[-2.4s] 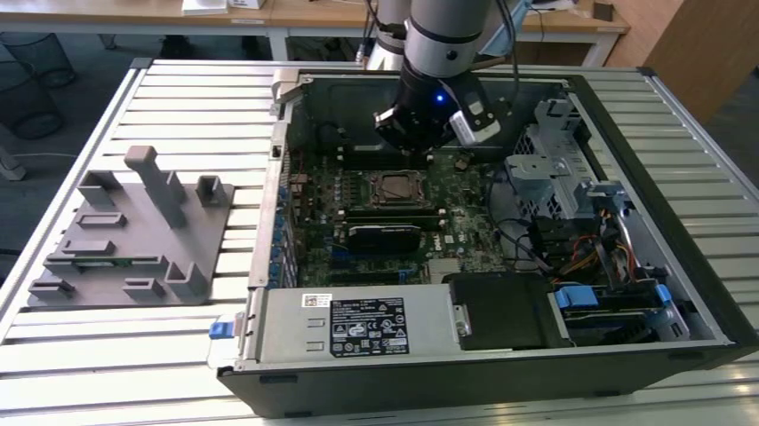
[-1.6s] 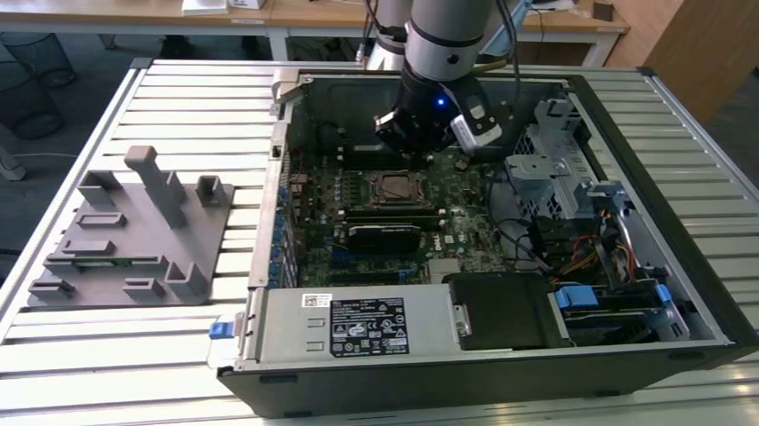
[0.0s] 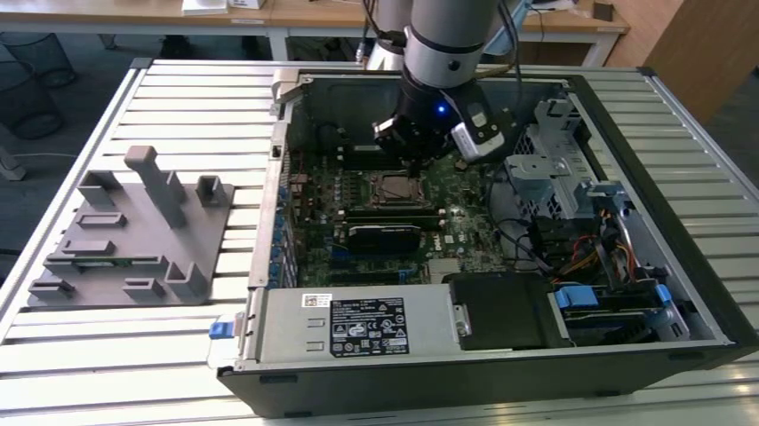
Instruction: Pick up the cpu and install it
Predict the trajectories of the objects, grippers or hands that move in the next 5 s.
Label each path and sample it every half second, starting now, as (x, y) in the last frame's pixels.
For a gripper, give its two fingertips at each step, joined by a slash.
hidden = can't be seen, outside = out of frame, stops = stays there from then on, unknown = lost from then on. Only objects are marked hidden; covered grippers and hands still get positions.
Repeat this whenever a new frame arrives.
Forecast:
metal CPU socket lever: (414, 192) (414, 192) (413, 192) (412, 192) (408, 193) (405, 194) (403, 195) (401, 197) stops
gripper: (412, 185)/(411, 185) (412, 188)/(412, 188) (411, 190)/(411, 190) (407, 194)/(406, 194) (399, 196)/(398, 196) (397, 199)/(396, 199) (391, 202)/(391, 202) (389, 206)/(389, 206) (386, 210)/(385, 210) stops

